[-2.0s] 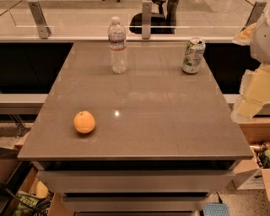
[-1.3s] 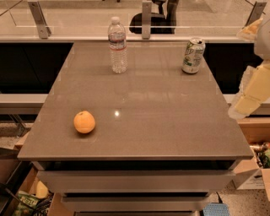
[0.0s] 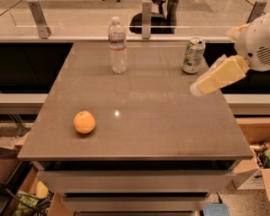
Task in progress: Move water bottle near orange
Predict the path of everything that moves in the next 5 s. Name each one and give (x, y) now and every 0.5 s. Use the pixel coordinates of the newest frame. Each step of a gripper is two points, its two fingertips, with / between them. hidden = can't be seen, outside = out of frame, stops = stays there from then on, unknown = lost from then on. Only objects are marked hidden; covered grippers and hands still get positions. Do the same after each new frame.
robot gripper with yellow fingers: (193, 90)/(228, 34) (177, 86)/(221, 39) (159, 76)/(208, 41) (154, 75)/(201, 43) (145, 72)/(191, 44) (134, 72)/(179, 44) (124, 72)/(166, 45) (115, 70)/(155, 45) (109, 67)/(148, 41) (105, 65)/(144, 38) (101, 62)/(141, 34)

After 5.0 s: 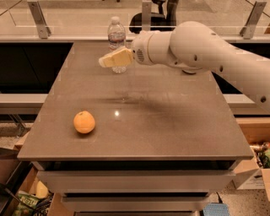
clear plastic water bottle: (118, 46) (118, 46) (118, 46) (118, 46) (118, 46) (118, 46) (118, 46) (114, 46) (113, 46) stops
robot gripper with yellow fingers: (101, 62)/(141, 34) (104, 61)/(146, 33) (103, 58)/(145, 31) (102, 55)/(142, 29) (98, 53)/(137, 27) (95, 51)/(132, 26) (95, 47)/(124, 27) (99, 43)/(114, 30) (101, 41)/(110, 31) stops

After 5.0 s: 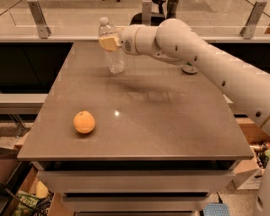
clear plastic water bottle: (111, 46) (112, 43) (115, 39) (118, 39) (120, 42) (125, 47) (131, 54) (122, 67) (115, 78) (110, 88) (108, 91)
robot gripper with yellow fingers: (100, 40)/(108, 31) (101, 36)/(109, 27) (104, 33)/(112, 24) (106, 33)/(115, 23) (108, 35)/(117, 25) (113, 40)/(122, 29) (118, 47)/(127, 35) (108, 61)/(118, 48) (101, 72)/(112, 59) (96, 83)/(107, 70) (94, 87)/(106, 74)

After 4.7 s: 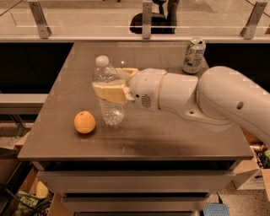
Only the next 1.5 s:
robot gripper with yellow fingers: (94, 86)/(105, 73) (95, 87)/(106, 74) (93, 89)/(107, 74) (91, 91)/(109, 74)

